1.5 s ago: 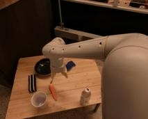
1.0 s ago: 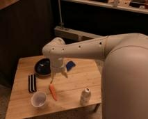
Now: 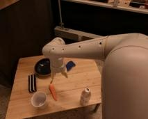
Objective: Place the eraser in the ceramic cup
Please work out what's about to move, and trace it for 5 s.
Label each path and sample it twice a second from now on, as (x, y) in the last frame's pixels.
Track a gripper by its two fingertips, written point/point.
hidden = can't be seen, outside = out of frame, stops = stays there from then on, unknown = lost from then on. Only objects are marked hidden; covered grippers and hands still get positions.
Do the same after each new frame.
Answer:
robot's right gripper: (52, 77)/(66, 76) (52, 77)/(66, 76) (49, 70)/(63, 69) (39, 65)/(53, 64) (31, 67)/(45, 64) (23, 71)/(37, 67) (20, 77)/(34, 72) (19, 80)/(33, 75) (20, 81)/(34, 76) (22, 82)/(35, 77) (22, 82)/(35, 77)

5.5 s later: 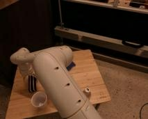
black eraser with white stripes: (32, 83) (32, 83) (32, 83) (32, 83) (32, 83) (33, 83) (34, 83) (33, 81) (30, 74) (33, 75) (34, 80)
robot's right gripper: (22, 82)/(35, 77) (22, 82)/(35, 77) (27, 82)/(40, 77) (24, 81)/(37, 77) (24, 81)/(37, 77) (29, 80)/(34, 78) (32, 79)/(33, 78) (30, 75)/(31, 75) (28, 66)/(29, 66) (29, 66)/(31, 66) (31, 71)/(32, 70)

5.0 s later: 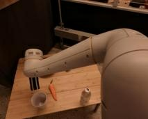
black eraser with white stripes: (34, 80) (34, 84) (34, 86) (34, 86) (35, 86) (33, 87) (34, 90) (36, 92) (37, 91) (37, 92) (38, 93)
robot's right gripper: (31, 71)/(32, 70) (31, 73)/(32, 73) (31, 75)/(33, 75) (31, 75)/(32, 75) (33, 76)/(35, 76) (29, 74)/(31, 74) (31, 79)/(32, 79) (33, 80)/(35, 80) (35, 79)/(36, 79) (30, 81)/(41, 77) (25, 83)/(44, 76)

